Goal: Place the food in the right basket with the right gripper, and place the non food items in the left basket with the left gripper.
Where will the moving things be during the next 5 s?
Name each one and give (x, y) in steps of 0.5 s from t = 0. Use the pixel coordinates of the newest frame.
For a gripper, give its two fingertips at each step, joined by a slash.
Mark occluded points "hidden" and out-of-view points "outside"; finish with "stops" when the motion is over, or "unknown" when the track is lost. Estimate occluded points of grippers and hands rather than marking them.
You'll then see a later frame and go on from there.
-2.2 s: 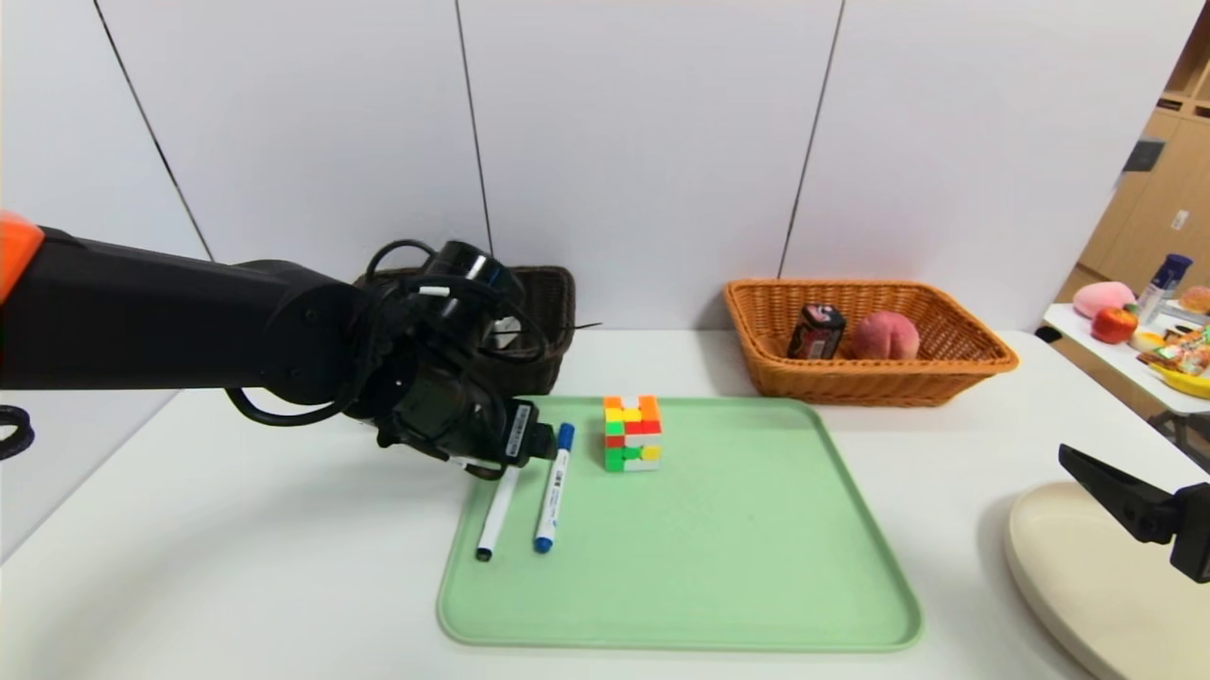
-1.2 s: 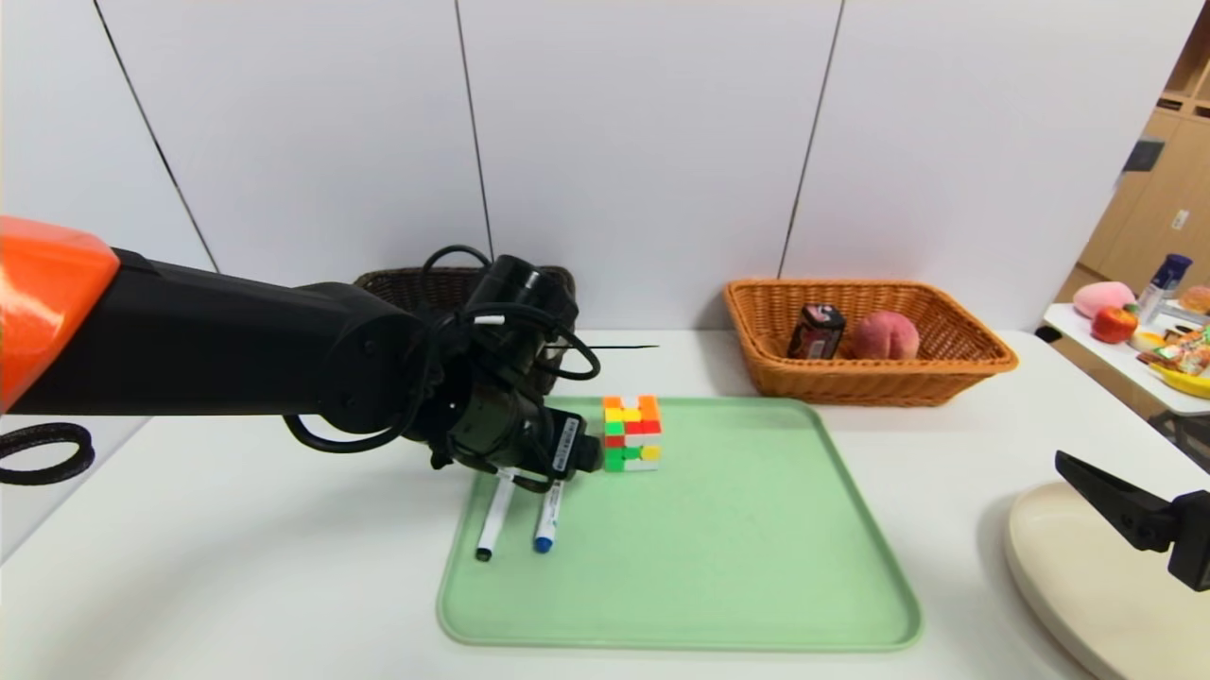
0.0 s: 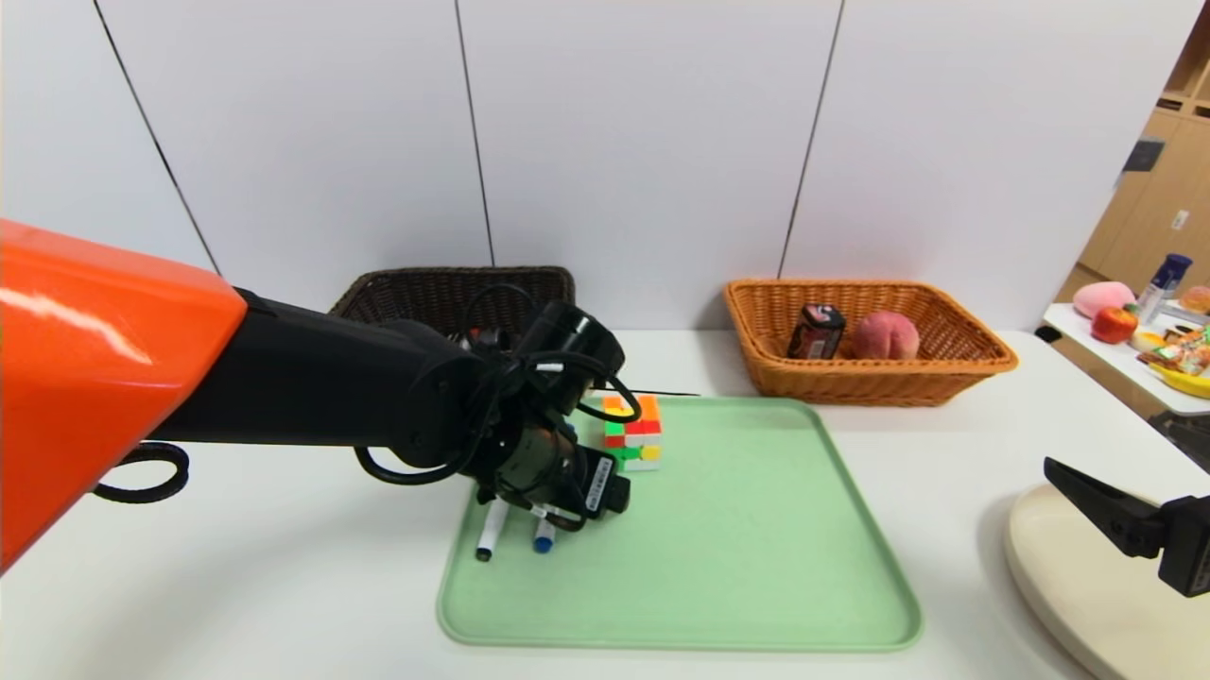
blue-capped marker: (554, 487) (560, 489) (565, 490) (569, 478) (554, 401) (501, 230) (494, 258) (487, 285) (488, 302) hidden (448, 331)
multicolored puzzle cube: (631, 433) (651, 433) (670, 433) (683, 433) stops
left gripper: (527, 476)/(614, 499) (540, 480)/(600, 496) (552, 483)/(586, 493) (560, 473)/(577, 479) (545, 398)/(562, 403) (491, 230)/(508, 234) (485, 257)/(502, 261) (479, 284)/(497, 287) (467, 300)/(509, 306) (441, 282)/(523, 291) (420, 259)/(513, 271)
right gripper: (1044, 459)/(1168, 423) (1043, 459)/(1168, 423) (1042, 459)/(1167, 423) (1042, 460)/(1167, 424) (1042, 463)/(1166, 426) (1041, 469)/(1164, 431) (1038, 474)/(1159, 437) (1035, 479)/(1154, 443) stops

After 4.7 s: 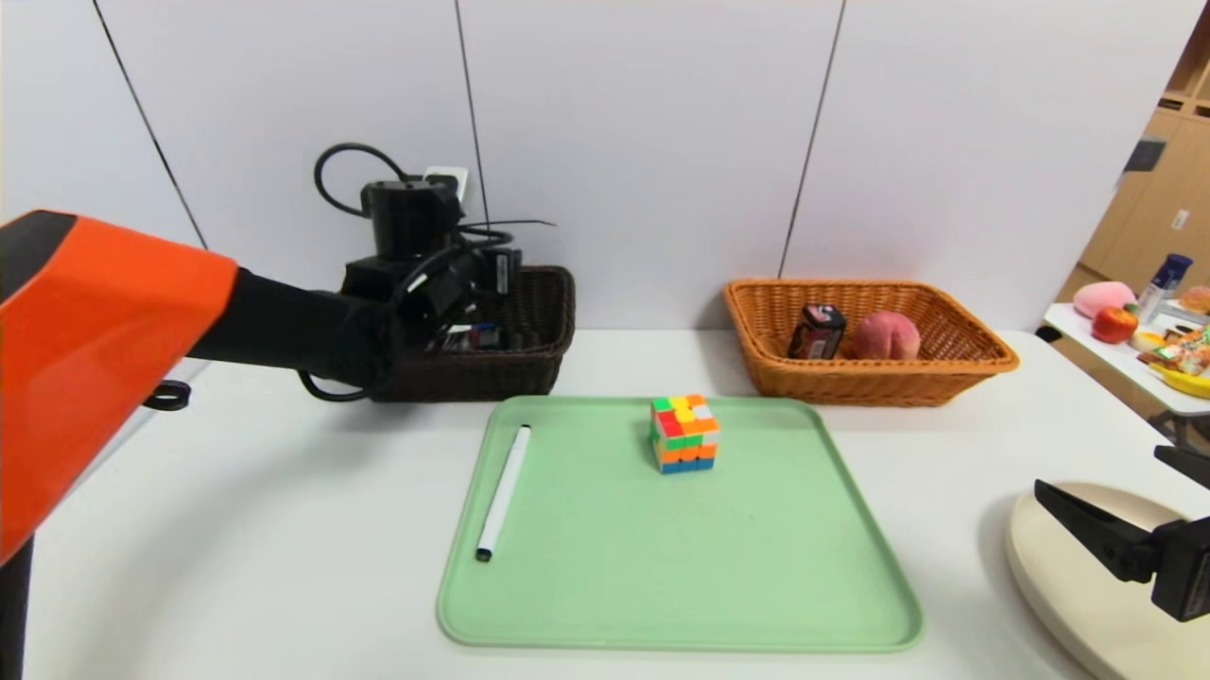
white marker with black tip: (505, 493) (505, 493) (505, 493) (505, 493) (505, 493) (505, 493) (505, 493) (505, 493) (514, 496) (524, 499) (511, 404)
left gripper: (433, 266)/(522, 274) (409, 252)/(505, 268) (405, 308)/(506, 333) (426, 397)/(521, 424) (447, 441)/(539, 463) (463, 460)/(552, 480) (475, 471)/(562, 491) (487, 483)/(572, 502) (504, 485)/(555, 498) (520, 487)/(537, 493) (506, 390)/(524, 395)
right gripper: (1034, 484)/(1153, 450) (1033, 488)/(1152, 453) (1032, 492)/(1151, 457) (1032, 498)/(1151, 460) (1031, 502)/(1150, 466) stops

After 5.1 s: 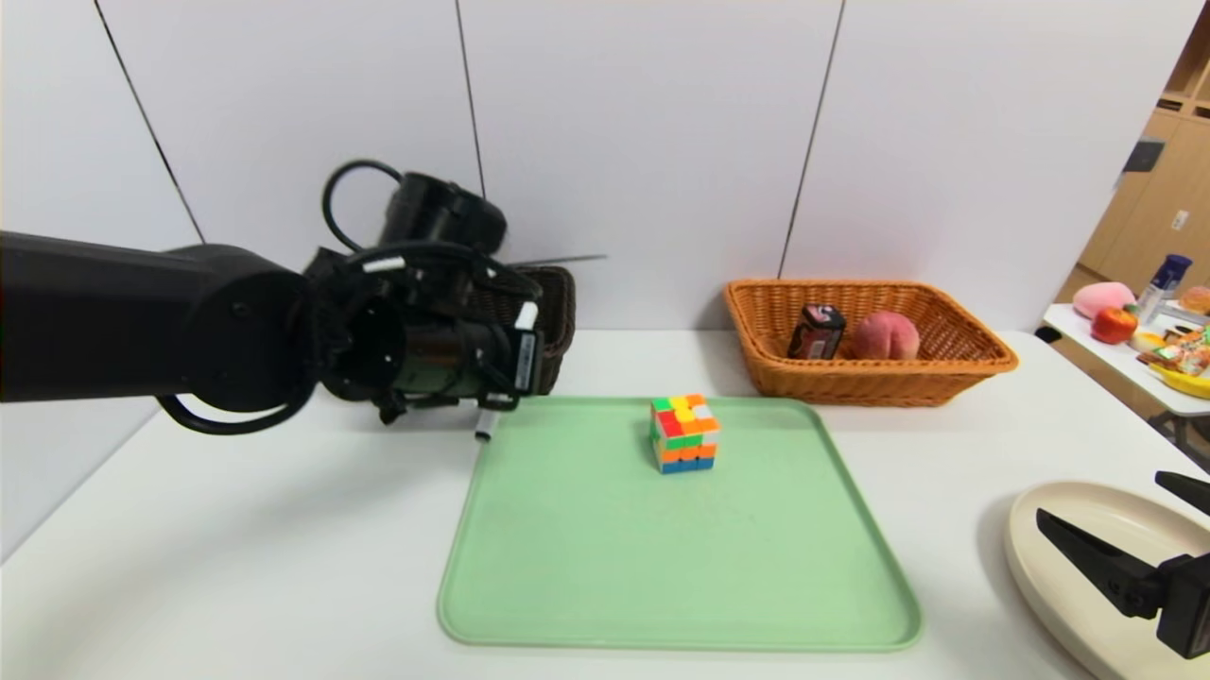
white marker with black tip: (507, 372) (453, 202) (478, 263) (485, 314) (474, 329) (473, 331) hidden hidden (473, 331) stops
left gripper: (501, 357)/(520, 363) (442, 213)/(461, 215) (469, 270)/(486, 274) (471, 300)/(505, 306) (436, 264)/(517, 263) (477, 222)/(565, 229) (594, 270)/(667, 310) (650, 323)/(722, 381) (665, 362)/(733, 421) (662, 378)/(728, 434) (659, 379)/(722, 434)
right gripper: (1036, 512)/(1155, 474) (1036, 514)/(1155, 476) (1036, 514)/(1155, 476) (1036, 516)/(1153, 480) (1034, 517)/(1152, 481) (1034, 525)/(1151, 489) (1038, 535)/(1155, 499) stops

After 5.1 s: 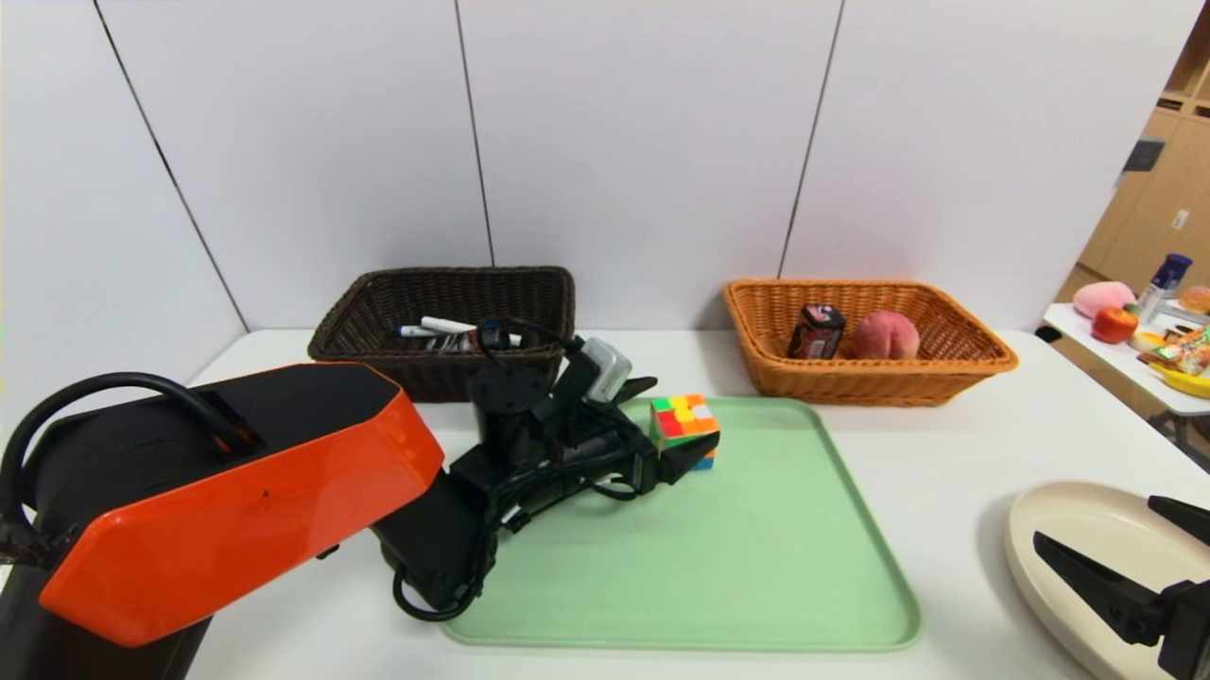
multicolored puzzle cube: (683, 433) (683, 433) (683, 425) (684, 416) (667, 382) (568, 299) (446, 272) (437, 294) (428, 316) (407, 339) (393, 348)
left gripper: (658, 380)/(720, 434) (656, 391)/(719, 445) (657, 389)/(714, 436) (659, 383)/(709, 422) (642, 354)/(687, 383) (543, 277)/(590, 295) (421, 258)/(471, 265) (411, 282)/(463, 288) (402, 307)/(455, 310) (375, 302)/(458, 308) (332, 286)/(421, 292)
right gripper: (1032, 535)/(1148, 499) (1032, 535)/(1146, 499) (1032, 536)/(1145, 500) (1031, 539)/(1144, 503) (1030, 540)/(1143, 504) (1028, 538)/(1140, 501) (1028, 537)/(1140, 499) (1027, 538)/(1139, 501) (1027, 540)/(1138, 502) (1026, 539)/(1137, 501) (1051, 512)/(1173, 484)

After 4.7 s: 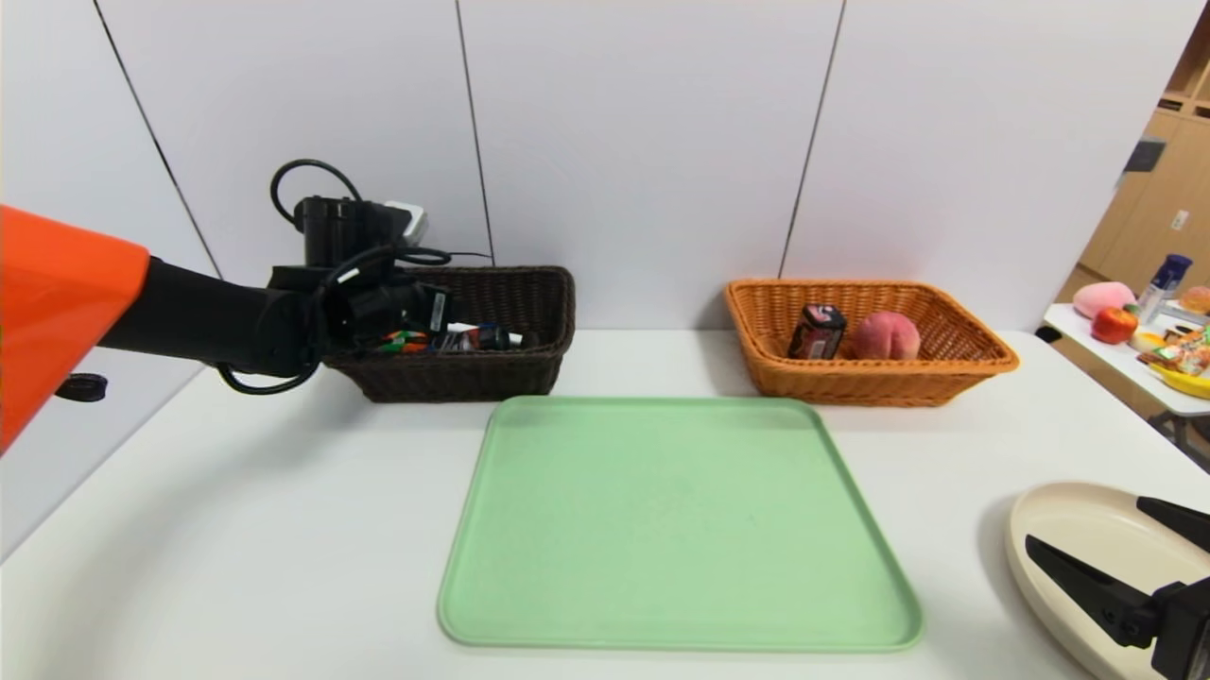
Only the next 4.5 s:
left gripper: (371, 297)/(456, 302) (298, 277)/(390, 283) (122, 405)/(230, 399) (0, 497)/(119, 484) outside outside outside outside outside outside
right gripper: (1025, 538)/(1136, 501) (1074, 489)/(1205, 469) outside outside outside outside outside outside outside outside

